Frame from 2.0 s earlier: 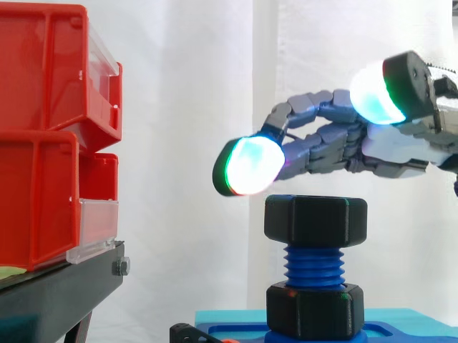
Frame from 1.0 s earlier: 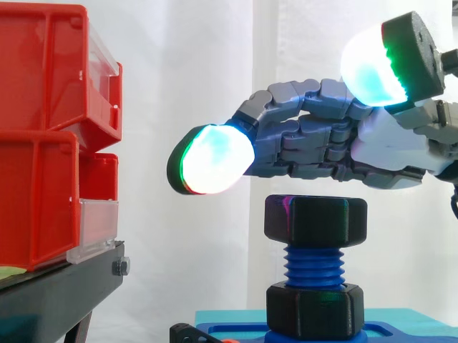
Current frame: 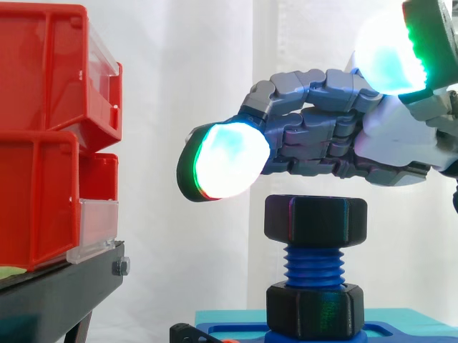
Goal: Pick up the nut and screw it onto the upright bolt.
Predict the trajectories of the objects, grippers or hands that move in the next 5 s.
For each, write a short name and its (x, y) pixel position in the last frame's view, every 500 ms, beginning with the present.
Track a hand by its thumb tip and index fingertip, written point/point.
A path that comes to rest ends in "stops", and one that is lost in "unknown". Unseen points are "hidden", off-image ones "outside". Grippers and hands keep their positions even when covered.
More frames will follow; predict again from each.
black hex nut: (316, 221) (316, 221) (316, 221) (318, 220) (319, 219) (316, 216) (310, 212) (316, 218) (319, 223) (316, 224) (313, 224)
robot hand with glowing fingertips: (363, 54)/(207, 184) (362, 70)/(216, 200) (361, 81)/(225, 209) (360, 82)/(233, 206) (359, 83)/(241, 203) (358, 98)/(241, 207) (356, 122)/(235, 214) (355, 122)/(250, 216) (351, 117)/(275, 217) (348, 110)/(292, 213) (346, 99)/(301, 207)

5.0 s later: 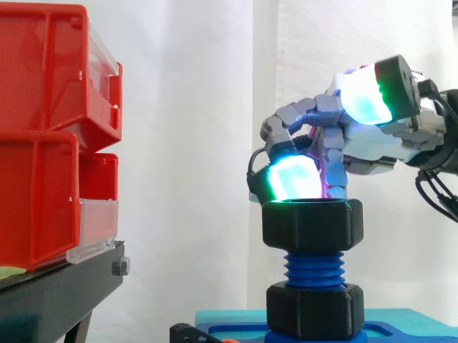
robot hand with glowing fingertips: (346, 99)/(301, 207) (341, 50)/(210, 136) (341, 41)/(204, 146) (348, 59)/(198, 178) (358, 67)/(210, 201) (361, 75)/(216, 209) (359, 83)/(220, 211) (357, 92)/(224, 213) (362, 113)/(242, 218) (367, 132)/(283, 229) (370, 124)/(303, 226)

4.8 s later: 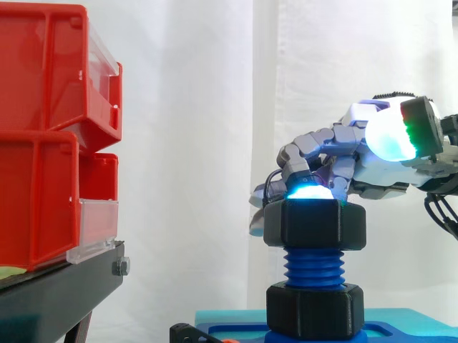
robot hand with glowing fingertips: (371, 136)/(316, 233) (369, 106)/(285, 215) (367, 77)/(254, 198) (366, 55)/(228, 185) (372, 64)/(218, 189) (370, 64)/(217, 189) (372, 76)/(220, 196) (374, 89)/(224, 202) (374, 94)/(236, 202) (374, 101)/(254, 202) (374, 108)/(272, 202)

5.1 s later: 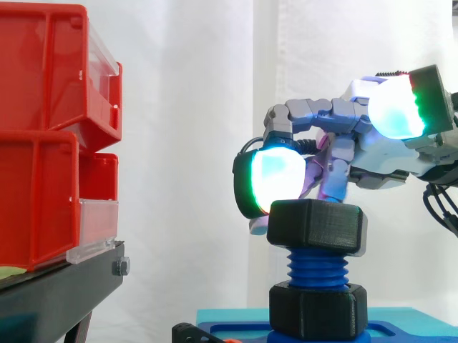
robot hand with glowing fingertips: (374, 109)/(276, 202) (374, 118)/(286, 204) (368, 96)/(317, 186) (353, 52)/(282, 138) (347, 26)/(215, 117) (353, 32)/(205, 146) (360, 60)/(214, 172) (363, 70)/(217, 187) (359, 98)/(215, 216) (360, 106)/(227, 220) (360, 115)/(239, 225)

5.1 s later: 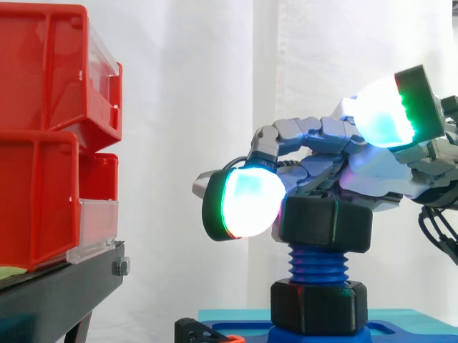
black hex nut: (322, 224) (323, 227) (323, 230) (318, 232) (314, 233) (314, 233) (314, 233) (314, 233) (314, 233) (316, 233) (318, 234)
robot hand with glowing fingertips: (360, 116)/(241, 226) (360, 119)/(246, 227) (360, 123)/(255, 229) (365, 128)/(283, 226) (361, 92)/(305, 190) (344, 22)/(219, 107) (336, 10)/(194, 82) (348, 53)/(205, 140) (360, 96)/(217, 198) (362, 113)/(228, 212) (362, 124)/(239, 215)

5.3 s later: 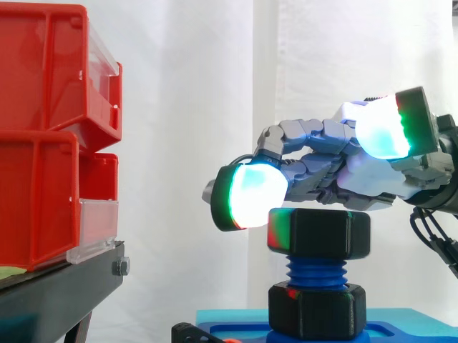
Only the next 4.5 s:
robot hand with glowing fingertips: (361, 130)/(246, 217) (367, 136)/(300, 229) (365, 119)/(295, 210) (359, 87)/(251, 172) (353, 54)/(207, 133) (352, 81)/(197, 159) (351, 112)/(198, 195) (348, 136)/(200, 225) (345, 155)/(206, 250) (346, 153)/(226, 254)

